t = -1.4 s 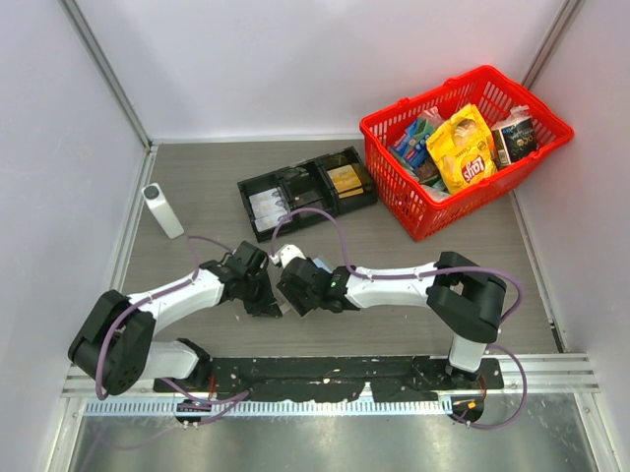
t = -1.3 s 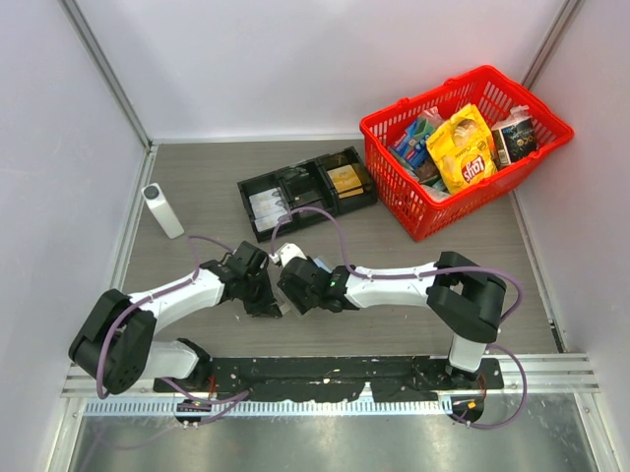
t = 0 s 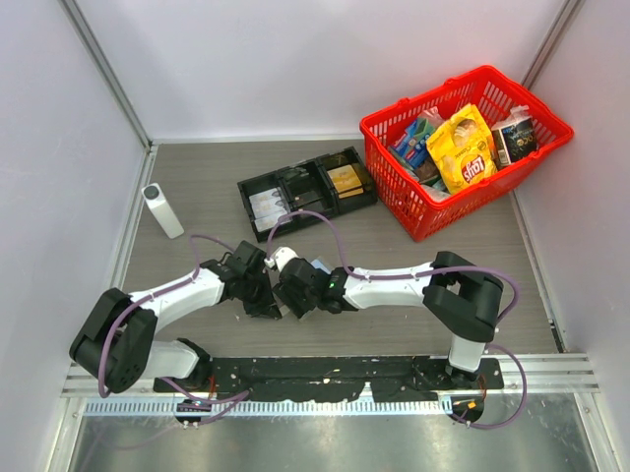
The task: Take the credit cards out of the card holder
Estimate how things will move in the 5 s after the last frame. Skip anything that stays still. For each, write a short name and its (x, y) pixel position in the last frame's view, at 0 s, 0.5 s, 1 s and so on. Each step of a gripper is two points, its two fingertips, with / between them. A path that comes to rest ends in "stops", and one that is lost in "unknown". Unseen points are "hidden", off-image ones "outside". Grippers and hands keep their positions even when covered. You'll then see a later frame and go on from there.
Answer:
robot's left gripper: (279, 316)/(279, 316) (280, 315)/(280, 315) (280, 315)/(280, 315) (277, 318)/(277, 318) (269, 294)/(271, 294) (263, 267)/(276, 263) (295, 277)/(305, 273) (302, 283)/(311, 279) (307, 287)/(315, 283) stops
robot's right gripper: (294, 303)/(309, 287) (299, 297)/(314, 281) (300, 286)/(317, 269) (321, 267)/(341, 254) (317, 266)/(325, 261) (326, 274)/(329, 273) stops

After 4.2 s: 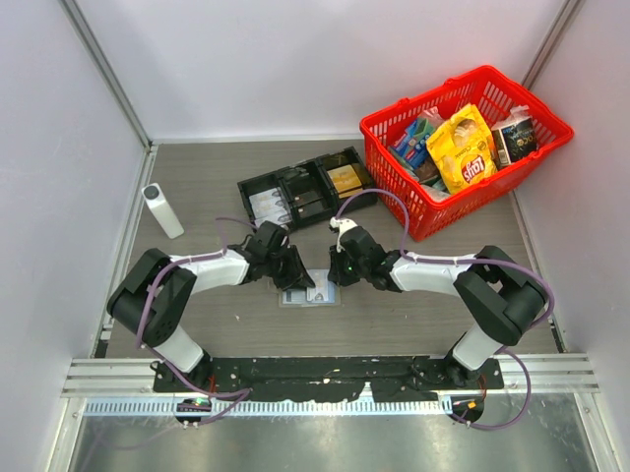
white credit card: (317, 286) (318, 286) (318, 287) (309, 289) (298, 292) (296, 268) (296, 233) (299, 224) (302, 220) (308, 237) (309, 246)
robot's left gripper: (309, 287)/(314, 285) (312, 286)/(312, 286) (310, 286)/(310, 286) (304, 285)/(304, 285) (293, 290)/(293, 290) (290, 271)/(290, 271) (290, 235)/(290, 235) (292, 224)/(292, 224) (268, 225)/(285, 220) (275, 213)/(296, 228) (303, 227)/(309, 237)
robot's right gripper: (329, 278)/(331, 277) (331, 277)/(332, 276) (330, 277)/(332, 277) (330, 277)/(332, 277) (330, 276)/(337, 274) (313, 257)/(332, 253) (311, 236)/(323, 237) (308, 230)/(309, 231) (313, 230)/(313, 230) (322, 241)/(322, 241) (325, 248)/(325, 248)

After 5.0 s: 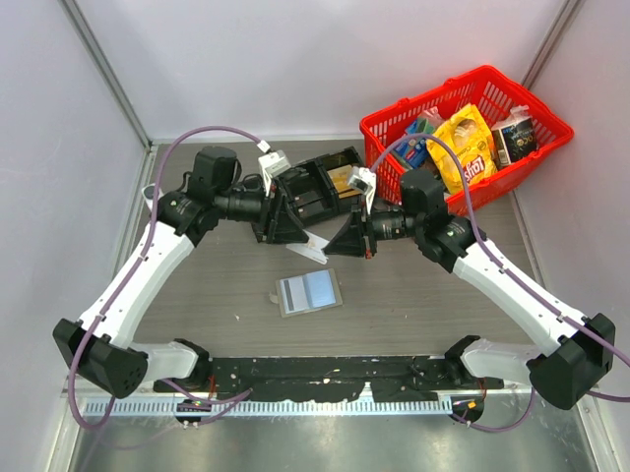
white credit card: (309, 247) (294, 233) (279, 219) (264, 205) stops
robot's left gripper: (304, 229)/(309, 238) (306, 236)/(306, 236) (269, 202)/(269, 202) (269, 195)/(269, 195) (264, 199)/(274, 196) (252, 201)/(270, 196) (256, 284)/(274, 281) (269, 303)/(274, 302) (270, 311)/(270, 311) stops
robot's right gripper: (325, 249)/(325, 249) (325, 249)/(329, 240) (328, 229)/(348, 216) (336, 222)/(360, 213) (340, 226)/(363, 218) (336, 234)/(359, 227) (306, 274)/(325, 263) (286, 299)/(306, 283) (289, 304)/(310, 288) (288, 306)/(309, 290) (295, 299)/(310, 288)

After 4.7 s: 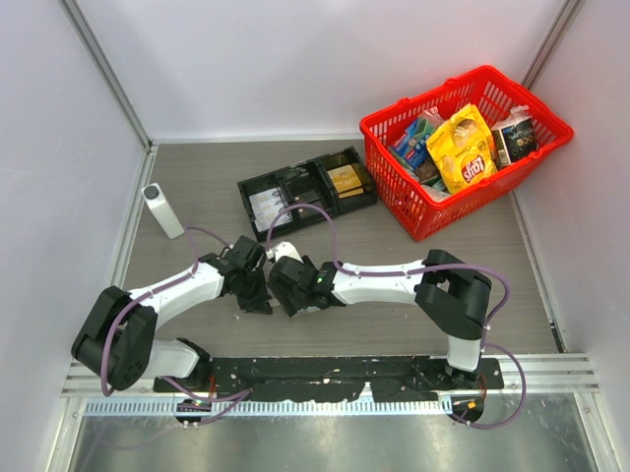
grey card holder: (308, 292) (308, 292) (308, 291) (306, 289) (301, 282) (296, 277) (292, 280) (288, 283) (290, 282) (294, 280) (297, 280)
robot's left gripper: (271, 311)/(271, 311) (270, 312)/(270, 312) (271, 312)/(271, 312) (271, 312)/(271, 312) (271, 313)/(271, 313) (270, 312)/(270, 312) (266, 315)/(266, 315) (261, 319)/(261, 319) (258, 314)/(258, 314) (256, 296)/(263, 293) (258, 296)/(262, 294)
robot's right gripper: (289, 305)/(309, 289) (294, 302)/(310, 288) (290, 314)/(307, 296) (295, 307)/(308, 294) (301, 296)/(312, 285) (303, 285)/(314, 276) (304, 270)/(319, 262) (281, 283)/(291, 275) (302, 282)/(309, 278) (314, 285)/(324, 280) (282, 270)/(301, 259)

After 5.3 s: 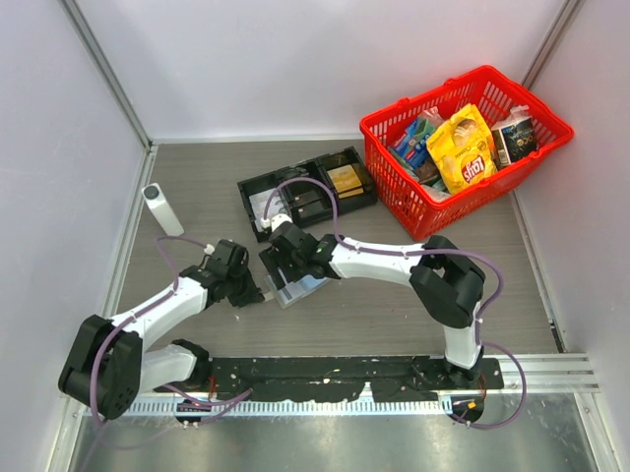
grey card holder: (298, 280) (302, 279) (304, 280) (304, 281) (304, 284) (303, 286) (303, 286) (303, 286) (303, 286) (305, 287) (311, 288)
robot's left gripper: (262, 297)/(262, 297) (266, 296)/(266, 296) (268, 297)/(268, 297) (267, 298)/(267, 298) (266, 301)/(266, 301) (260, 290)/(264, 288) (257, 265)/(271, 258) (289, 270)/(297, 265) (296, 277)/(304, 273) (303, 280)/(310, 275) (308, 280)/(309, 279)
robot's right gripper: (275, 280)/(297, 266) (276, 283)/(297, 269) (284, 279)/(301, 268) (287, 273)/(304, 262) (303, 268)/(320, 258) (321, 259)/(333, 254) (317, 261)/(322, 260) (319, 271)/(321, 271) stops

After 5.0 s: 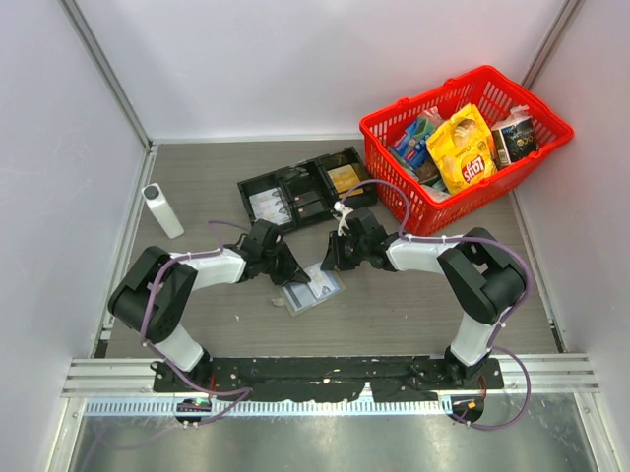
white credit card: (319, 281) (316, 280) (307, 284) (299, 288) (298, 288) (298, 288) (298, 288) (298, 288) (302, 280) (306, 272) (306, 268)
robot's left gripper: (308, 280)/(309, 279) (307, 277)/(307, 277) (295, 281)/(295, 281) (289, 278)/(289, 278) (287, 275)/(289, 274) (287, 282)/(289, 281) (285, 291)/(287, 291) (286, 291)/(288, 291) (276, 274)/(289, 269) (278, 243)/(298, 249) (288, 250)/(298, 268)
robot's right gripper: (322, 269)/(324, 269) (322, 269)/(324, 268) (324, 269)/(325, 269) (317, 261)/(332, 259) (311, 267)/(323, 267) (304, 288)/(313, 288) (306, 293)/(315, 293) (311, 295)/(312, 295) (316, 289)/(316, 289) (319, 275)/(319, 275) (319, 269)/(319, 269)

